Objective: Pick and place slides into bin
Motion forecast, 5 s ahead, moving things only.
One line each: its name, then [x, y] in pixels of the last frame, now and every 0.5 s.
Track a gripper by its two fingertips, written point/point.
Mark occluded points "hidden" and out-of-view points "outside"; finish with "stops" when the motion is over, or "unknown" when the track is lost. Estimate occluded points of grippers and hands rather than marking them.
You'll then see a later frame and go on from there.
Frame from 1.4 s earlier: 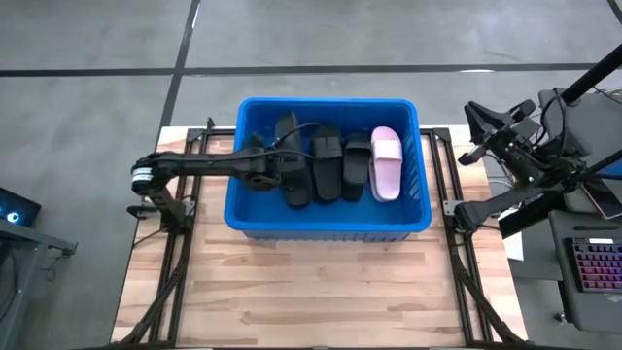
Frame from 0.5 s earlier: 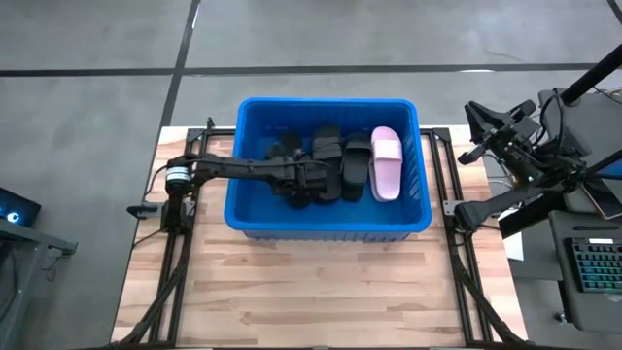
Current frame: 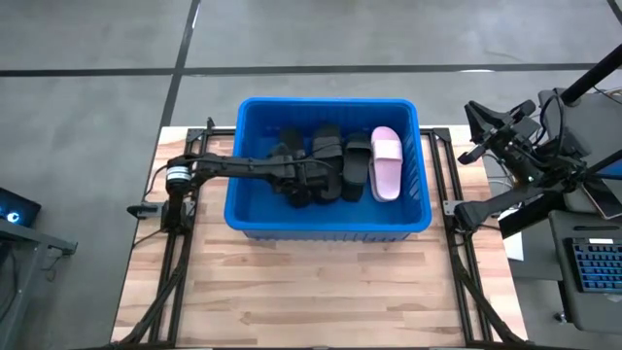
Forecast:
robot's left gripper: [287, 165]/[290, 171] [289, 172]/[293, 189] [295, 171]/[295, 190] [297, 170]/[298, 190] [350, 156]/[350, 157] [328, 171]/[328, 171] [262, 178]/[262, 178] [240, 186]/[240, 186] [236, 191]/[236, 191] [240, 192]/[240, 192] [243, 191]/[243, 191]
robot's right gripper: [465, 105]/[467, 103] [465, 105]/[467, 103] [465, 105]/[467, 103] [465, 105]/[467, 103] [465, 105]/[467, 103] [464, 105]/[466, 104] [461, 107]/[463, 105] [445, 114]/[447, 112] [404, 158]/[405, 155] [355, 191]/[355, 188] [360, 159]/[360, 158]

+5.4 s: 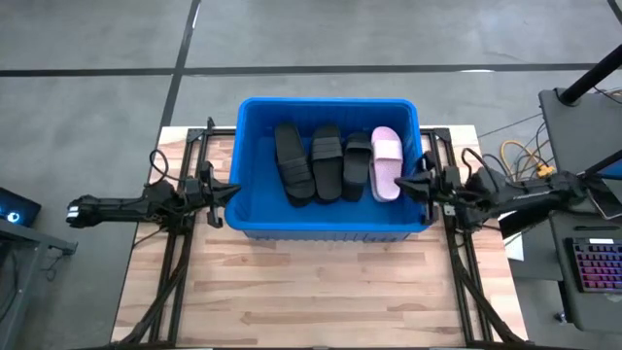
robot's right gripper: [392, 178]/[392, 178] [406, 189]/[406, 189] [410, 183]/[410, 183] [408, 189]/[408, 189] stops

